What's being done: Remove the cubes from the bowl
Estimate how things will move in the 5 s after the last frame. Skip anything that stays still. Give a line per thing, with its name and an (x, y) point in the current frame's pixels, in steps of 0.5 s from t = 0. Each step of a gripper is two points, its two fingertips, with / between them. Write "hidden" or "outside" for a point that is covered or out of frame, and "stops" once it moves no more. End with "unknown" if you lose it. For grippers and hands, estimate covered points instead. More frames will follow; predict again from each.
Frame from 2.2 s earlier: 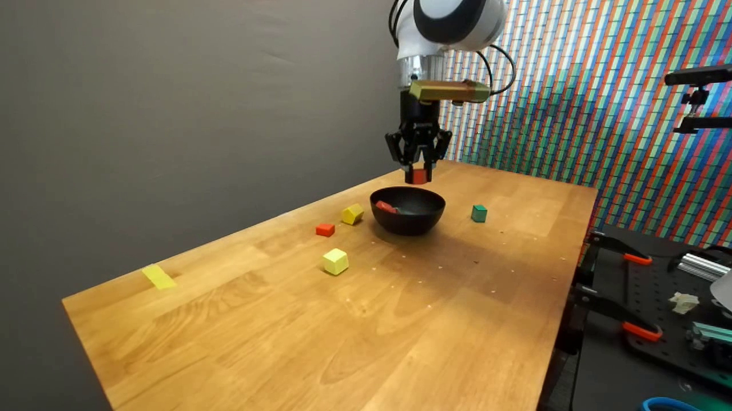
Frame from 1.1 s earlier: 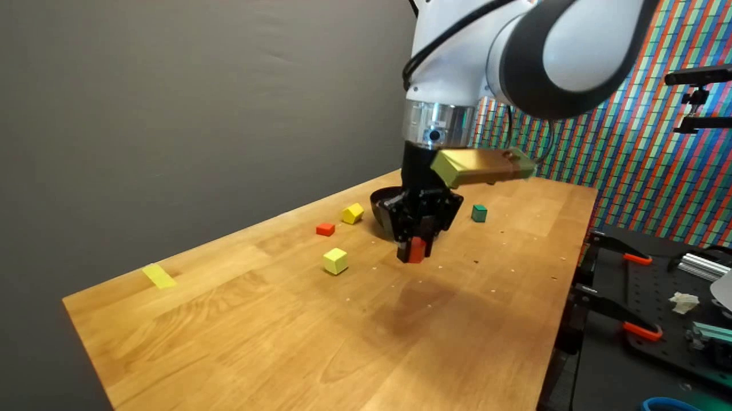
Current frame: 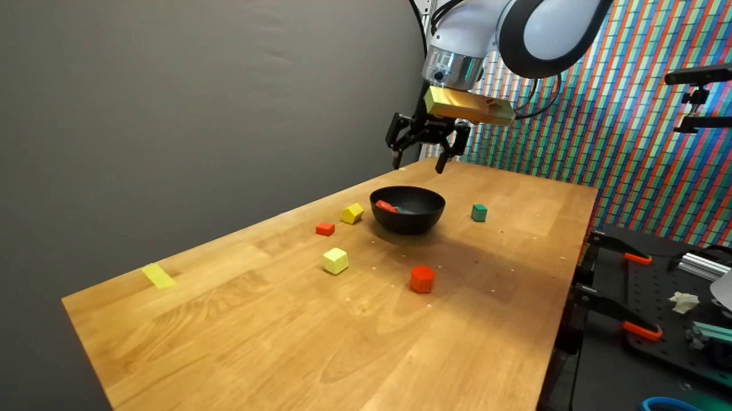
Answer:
teal block: (400, 213) (400, 213) (400, 213) (401, 213) (404, 211) (403, 208) (410, 213) (415, 213) (419, 212) stops
gripper: (436, 173)/(396, 169) (407, 178)/(369, 170) (408, 187)/(380, 180) (413, 208)/(381, 202) (413, 220)/(383, 215) (409, 226)/(379, 223) (396, 225)/(383, 224) (398, 215)/(397, 215) (413, 189)/(398, 189) (427, 185)/(392, 190) (428, 198)/(393, 201)

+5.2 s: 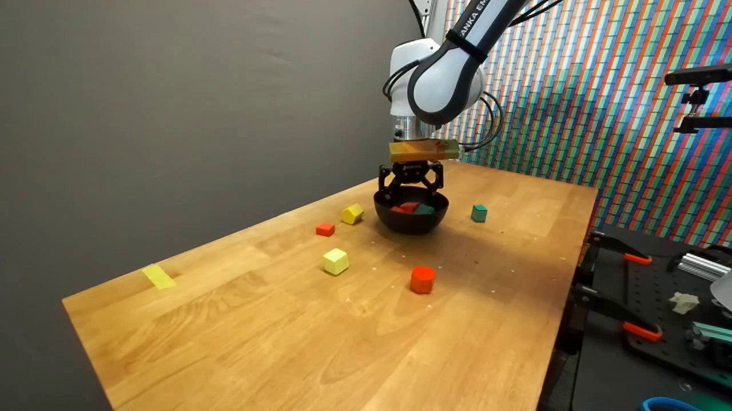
red cube: (409, 208) (405, 207) (412, 200) (445, 206) (490, 223) (490, 244) (484, 261) stops
gripper: (427, 205)/(393, 208) (418, 217)/(393, 219) (415, 207)/(397, 208) (451, 204)/(431, 205) (511, 232)/(489, 232) (507, 253)/(484, 250) (506, 249)/(473, 247) (474, 188)/(440, 186) (430, 149)/(396, 145) (432, 161)/(398, 159) (433, 176)/(403, 178)

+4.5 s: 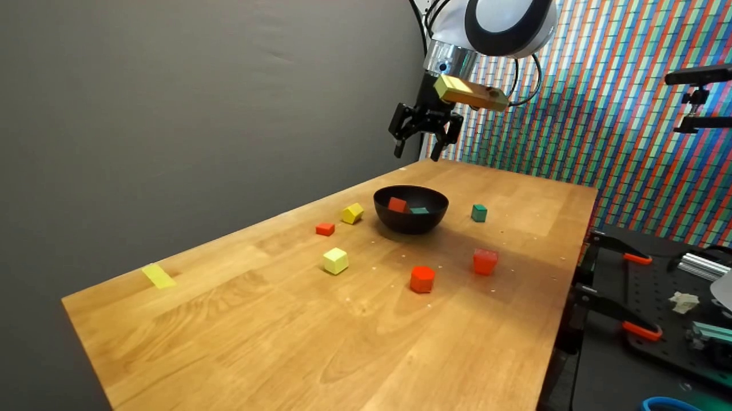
orange-red angular block: (397, 205) (397, 205) (397, 205) (403, 205) (409, 205) (423, 174) (452, 153) (449, 185) (439, 193) stops
gripper: (432, 161)/(398, 158) (433, 175)/(404, 177) (418, 191)/(390, 196) (415, 210)/(395, 216) (414, 209)/(400, 214) (423, 173)/(409, 177) (465, 158)/(449, 159) (454, 194)/(438, 192) (450, 197)/(428, 194) (449, 162)/(421, 163) (439, 167)/(412, 171)

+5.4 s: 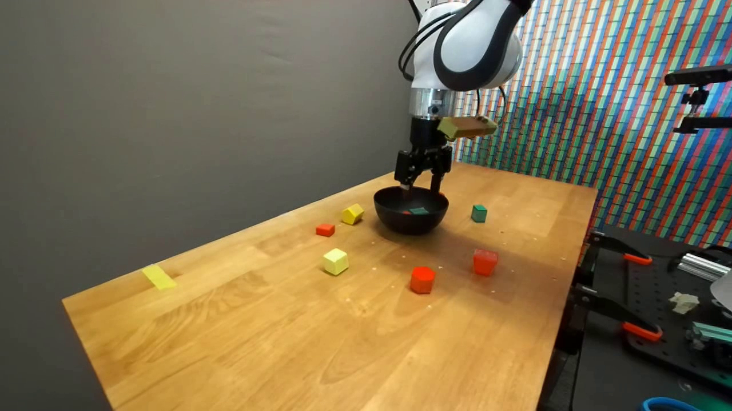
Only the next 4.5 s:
red cube: (405, 216) (405, 216) (405, 216) (405, 213) (408, 192) (446, 181) (487, 213) (485, 241) stops
teal block: (419, 213) (419, 213) (419, 213) (417, 210) (419, 187) (459, 177) (505, 211) (504, 241) stops
gripper: (433, 192)/(408, 200) (419, 205)/(395, 215) (421, 208)/(401, 221) (419, 216)/(401, 230) (413, 191)/(394, 202) (461, 163)/(436, 170) (520, 223)/(486, 226) (514, 245)/(474, 244) (502, 225)/(467, 228) (474, 192)/(446, 198)

